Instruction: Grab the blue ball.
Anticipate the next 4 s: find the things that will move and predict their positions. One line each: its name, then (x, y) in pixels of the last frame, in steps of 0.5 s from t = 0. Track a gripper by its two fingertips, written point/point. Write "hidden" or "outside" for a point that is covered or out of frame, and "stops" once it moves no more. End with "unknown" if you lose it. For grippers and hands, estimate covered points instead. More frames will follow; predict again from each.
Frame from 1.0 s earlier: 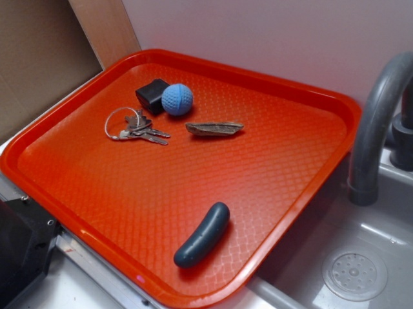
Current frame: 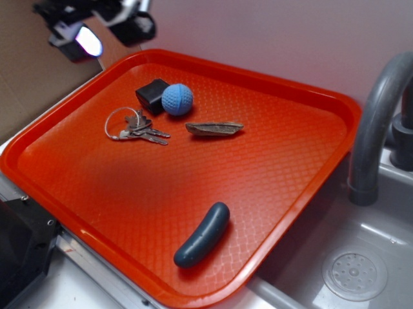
blue ball: (177, 99) (177, 99) (177, 99) (178, 99) (180, 100) (173, 100) (165, 101) (129, 53) (92, 6)
robot's right gripper: (100, 53)/(140, 37) (124, 82)/(164, 61) (123, 83)/(161, 59) (124, 84)/(162, 60) (161, 99)/(199, 78) (171, 101)/(196, 88) (161, 95)/(186, 91) (99, 42)/(119, 40) (88, 2)/outside

